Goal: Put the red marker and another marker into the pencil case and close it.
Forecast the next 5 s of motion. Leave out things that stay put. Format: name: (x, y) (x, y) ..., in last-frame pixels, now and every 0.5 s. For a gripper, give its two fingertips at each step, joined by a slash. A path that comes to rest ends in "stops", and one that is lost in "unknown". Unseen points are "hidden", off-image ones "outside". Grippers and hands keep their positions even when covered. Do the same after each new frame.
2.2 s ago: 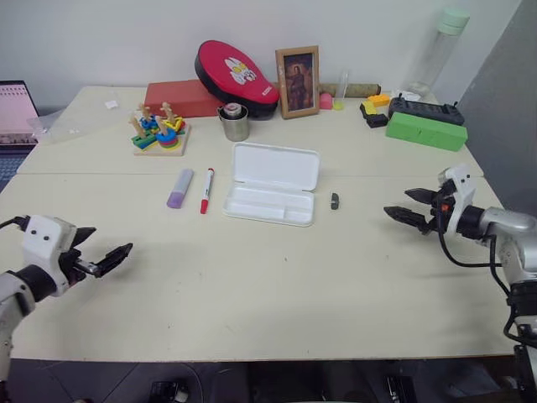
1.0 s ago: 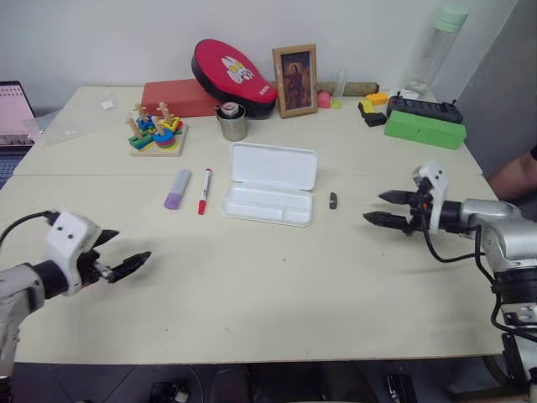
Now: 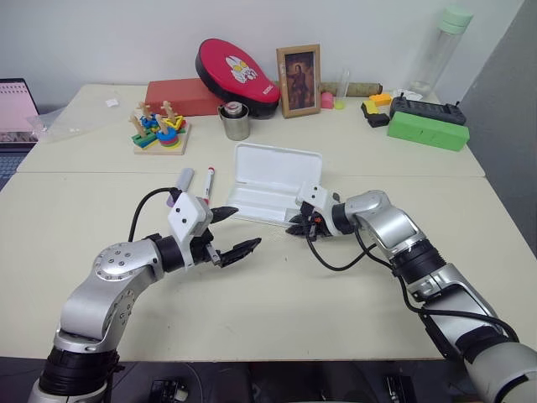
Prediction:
white plastic pencil case: (274, 186) (267, 206) (258, 228) (260, 228) (264, 228) (268, 228) stops
red and white marker: (206, 191) (206, 191) (206, 191) (207, 190) (209, 190) (211, 190) (215, 188) (214, 127) (259, 212) (271, 243) (271, 247)
left gripper: (239, 209)/(262, 239) (235, 213)/(258, 242) (213, 210)/(240, 233) (184, 198)/(216, 211) (190, 200)/(219, 209) (195, 202)/(221, 207) (204, 203)/(216, 204) (198, 149)/(208, 152) (237, 211)/(239, 220) (251, 232)/(250, 244) (239, 227)/(242, 238)
right gripper: (289, 220)/(285, 231) (285, 242)/(283, 248) (282, 252)/(280, 267) (279, 222)/(275, 251) (279, 195)/(269, 227) (278, 167)/(264, 203) (279, 156)/(263, 193) (302, 137)/(289, 175) (325, 158)/(314, 196) (329, 173)/(317, 212) (319, 171)/(306, 210)

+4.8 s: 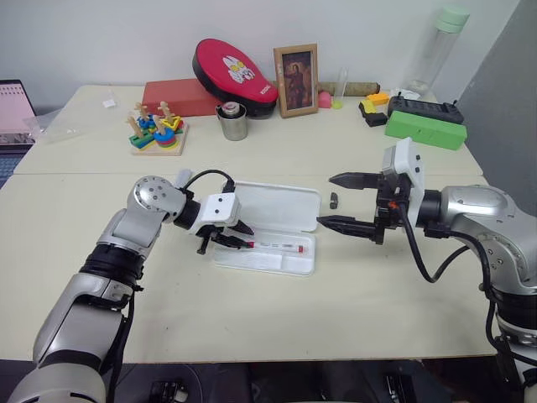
purple highlighter marker: (180, 188) (180, 188) (180, 188) (193, 173) (225, 135) (269, 186) (253, 253) (250, 256) stops
left gripper: (254, 233)/(253, 247) (216, 217)/(225, 224) (179, 201)/(198, 202) (176, 182)/(203, 185) (207, 143)/(226, 152) (250, 182)/(254, 199) (240, 239)/(236, 257) (247, 233)/(242, 259) (270, 197)/(275, 233) (283, 160)/(305, 191) (278, 164)/(299, 197)
right gripper: (329, 180)/(316, 219) (303, 157)/(290, 197) (278, 135)/(263, 176) (280, 129)/(265, 171) (303, 139)/(293, 182) (326, 153)/(317, 195) (330, 164)/(318, 206) (335, 169)/(318, 203) (344, 180)/(323, 196) (345, 194)/(329, 195) (334, 204)/(324, 206)

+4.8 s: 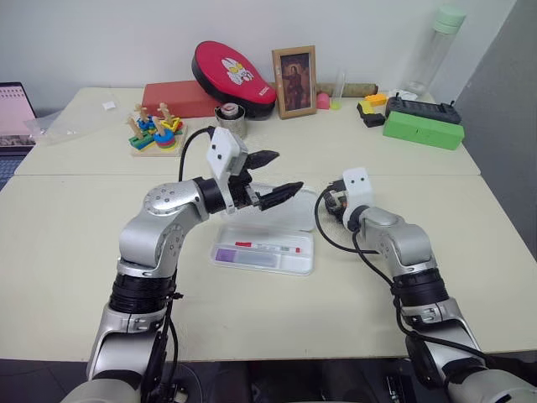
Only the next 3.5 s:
white plastic pencil case: (265, 228) (266, 228) (267, 228) (267, 228) (265, 228) (264, 228) (262, 237) (258, 250)
small dark gray sharpener: (335, 201) (320, 221) (306, 242) (297, 257) (296, 261) (294, 263) (293, 266) hidden
left gripper: (279, 154)/(304, 184) (276, 180)/(292, 216) (274, 207)/(281, 248) (268, 218)/(272, 262) (247, 194)/(263, 231) (220, 176)/(248, 206) (208, 194)/(235, 224) (208, 222)/(231, 256)
right gripper: (340, 196)/(328, 196) (325, 217)/(317, 221) (311, 238)/(307, 245) (301, 240)/(298, 251) (291, 181)/(283, 199) (285, 154)/(280, 168) (278, 191)/(277, 195) (270, 232)/(267, 236)

